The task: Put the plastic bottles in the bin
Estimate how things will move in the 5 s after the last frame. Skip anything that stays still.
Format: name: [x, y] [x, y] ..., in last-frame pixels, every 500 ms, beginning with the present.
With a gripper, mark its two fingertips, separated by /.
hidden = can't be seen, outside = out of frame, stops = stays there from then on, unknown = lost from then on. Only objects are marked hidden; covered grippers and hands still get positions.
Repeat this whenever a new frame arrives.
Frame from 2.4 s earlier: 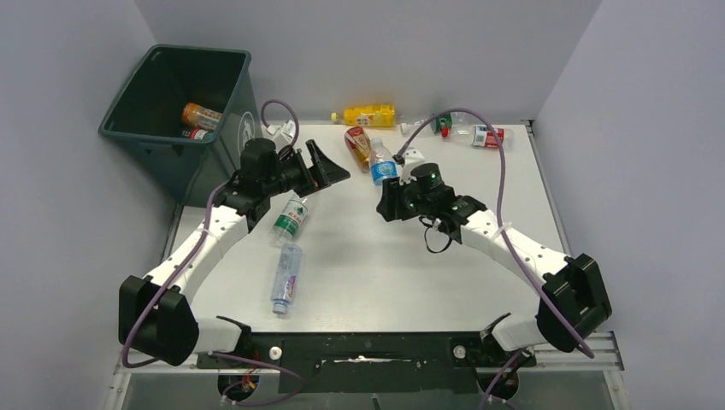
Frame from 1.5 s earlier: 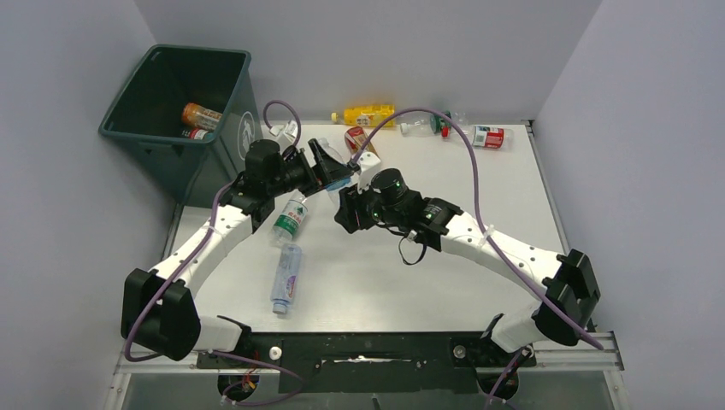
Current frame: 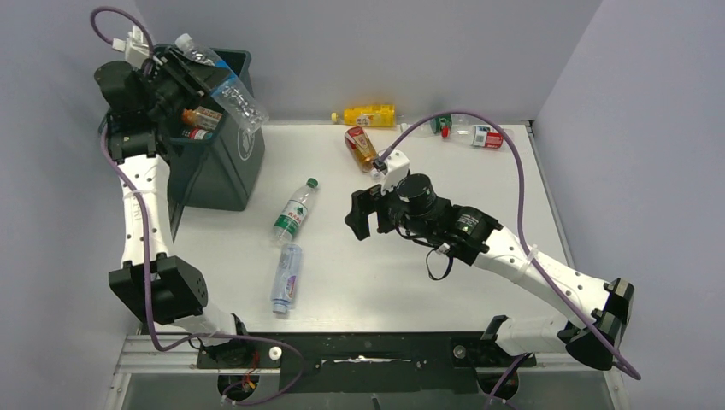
clear bottle with blue label: [224, 84] [192, 73] [168, 69] [179, 92] [189, 115] [197, 134] stops
clear bottle with red label and red cap: [478, 136] [478, 136] [478, 136] [478, 136] [478, 136] [475, 136] [460, 139] [444, 141] [439, 144] [439, 149] [441, 167]
robot's left gripper: [221, 79]/[229, 70] [170, 50]/[180, 41] [157, 66]/[175, 57] [176, 102]/[198, 94] [180, 107]/[208, 93] [218, 98]/[248, 87] [262, 127]/[291, 121] [272, 138]/[302, 135] [272, 158]/[303, 156] [276, 163]/[306, 160] [285, 166]/[315, 165]
robot's right gripper: [346, 219]/[378, 202] [352, 222]/[384, 206] [396, 168]/[429, 167] [453, 110]/[483, 119] [474, 121]/[502, 130] [487, 117]/[515, 127] [486, 129]/[513, 139] [480, 156]/[507, 167] [448, 125]/[476, 133] [440, 136]/[467, 140] [433, 152]/[459, 154]

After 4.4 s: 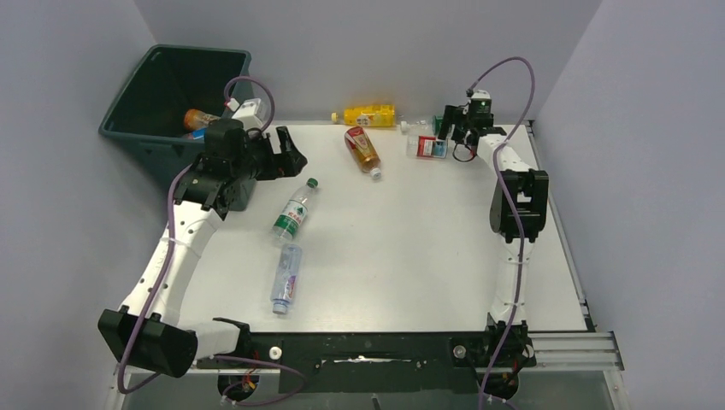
clear bottle with red label and red cap: [438, 147] [439, 162] [446, 196] [453, 207] [454, 206] [454, 204] [453, 199] [449, 186] [409, 176] [372, 183] [363, 190]
robot's left gripper: [275, 162]/[305, 159] [283, 166]/[313, 164] [296, 175]/[326, 175] [315, 196]/[345, 198] [315, 195]/[345, 198] [313, 196]/[344, 199] [314, 199]/[344, 202] [330, 205]/[359, 207] [354, 206]/[377, 204] [356, 196]/[377, 193] [351, 191]/[373, 187]
robot's right gripper: [441, 134]/[469, 138] [433, 146]/[460, 149] [430, 161]/[458, 161] [440, 172]/[471, 182] [442, 194]/[472, 208] [439, 198]/[467, 213] [441, 212]/[462, 222] [439, 208]/[458, 215] [400, 203]/[418, 202] [374, 217]/[389, 212] [361, 226]/[377, 219]

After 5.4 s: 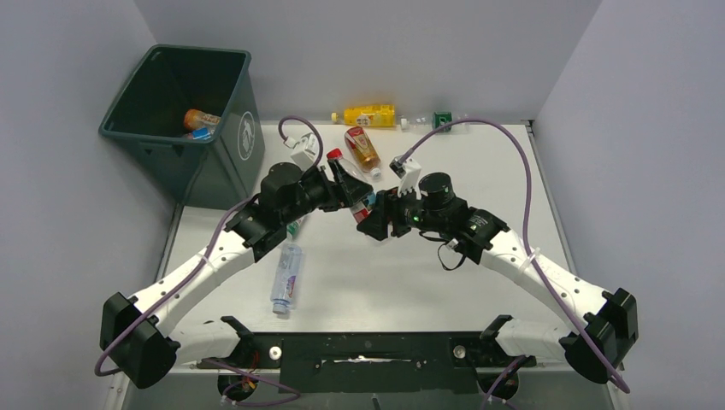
clear bottle with red label and red cap: [357, 195] [337, 164] [287, 133] [223, 103] [174, 82] [183, 103] [190, 115] [200, 126] [215, 135] hidden hidden
dark green bin: [187, 126] [187, 126] [187, 126] [187, 126] [187, 126] [188, 126] [192, 127] [200, 126] [212, 126] [202, 132] [202, 133]
robot's left gripper: [352, 189]/[370, 186] [334, 163]/[352, 161] [252, 98]/[271, 93] [156, 63]/[177, 53] [153, 78]/[172, 67] [164, 98]/[193, 85] [193, 104]/[224, 92] [259, 124]/[291, 119] [251, 137]/[284, 133] [226, 130]/[260, 123] [224, 122]/[258, 114]
robot's right gripper: [361, 225]/[376, 218] [359, 226]/[384, 214] [365, 225]/[391, 214] [368, 230]/[395, 220] [371, 220]/[399, 212] [413, 144]/[440, 148] [427, 119]/[455, 122] [465, 104]/[492, 110] [462, 109]/[487, 116] [460, 109]/[484, 117] [458, 124]/[476, 130]

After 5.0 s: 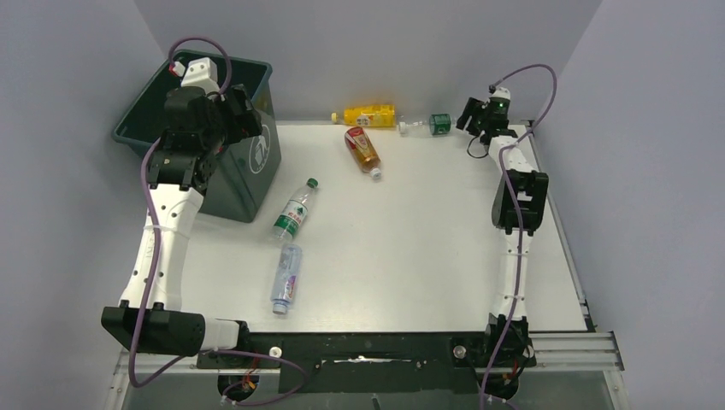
clear bottle with green label and white cap: [433, 125] [443, 130] [453, 136] [460, 136] [462, 132] [447, 130] [403, 128] [358, 151] [327, 171] [318, 168] [275, 129]
robot's left gripper: [224, 122]/[258, 114] [229, 129]/[262, 122] [237, 133]/[270, 127] [239, 134]/[271, 129] [243, 141]/[275, 135] [257, 146]/[285, 141] [286, 173]/[305, 165] [305, 170]/[320, 163] [309, 169]/[326, 161] [313, 166]/[324, 161] [282, 121]/[295, 116]
robot's right gripper: [458, 123]/[476, 129] [442, 141]/[468, 146] [446, 134]/[474, 143] [449, 147]/[471, 155] [455, 159]/[466, 163] [451, 147]/[463, 150] [409, 158]/[422, 157] [366, 191]/[379, 187] [339, 207]/[351, 201] [335, 210]/[347, 204] [333, 210]/[361, 196]

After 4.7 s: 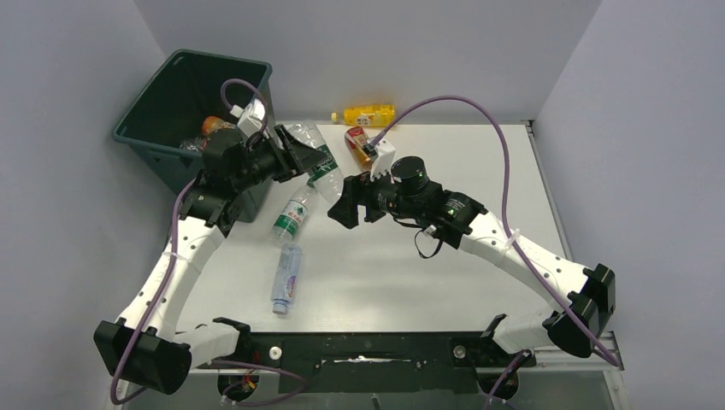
clear bottle with green label and white cap: [316, 164] [242, 101] [185, 90] [175, 97] [188, 105] [194, 106] stops
amber bottle with red and gold label: [362, 151] [362, 151] [362, 151] [362, 151] [362, 150] [362, 150] [361, 149] [361, 151] [357, 155] [344, 146] [320, 154]
robot's left gripper: [312, 158]/[324, 153] [231, 98]/[243, 91] [160, 83]/[169, 72] [151, 100]/[165, 82] [171, 99]/[197, 81] [194, 97]/[224, 83] [234, 107]/[266, 99] [261, 139]/[292, 133] [278, 154]/[305, 147] [298, 174]/[317, 162] [304, 167]/[318, 155]
robot's right gripper: [329, 212]/[353, 200] [340, 208]/[368, 194] [351, 210]/[380, 198] [372, 193]/[403, 189] [376, 178]/[403, 175] [373, 177]/[397, 173] [372, 174]/[388, 172] [371, 171]/[378, 170] [369, 184]/[377, 182] [358, 177]/[367, 174] [330, 195]/[339, 191]

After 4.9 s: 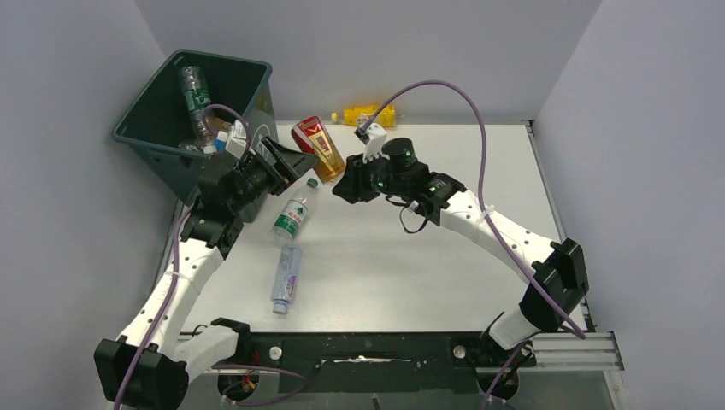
amber bottle with red and gold label: [321, 153] [318, 160] [315, 163] [305, 154] [295, 144] [256, 119] [190, 90] [176, 109] [177, 129] stops
robot's left gripper: [303, 169]/[318, 157] [304, 163]/[318, 152] [298, 167]/[316, 154] [292, 168]/[312, 155] [295, 164]/[310, 154] [235, 111]/[251, 99] [155, 79]/[172, 64] [154, 106]/[180, 86] [177, 93]/[211, 78] [269, 136]/[306, 135] [283, 182]/[317, 188]
robot's right gripper: [335, 190]/[344, 186] [328, 201]/[337, 197] [328, 202]/[338, 197] [323, 208]/[332, 202] [317, 212]/[335, 201] [320, 211]/[348, 193] [333, 221]/[362, 204] [333, 224]/[362, 208] [327, 227]/[355, 212] [331, 229]/[360, 215] [347, 232]/[375, 218]

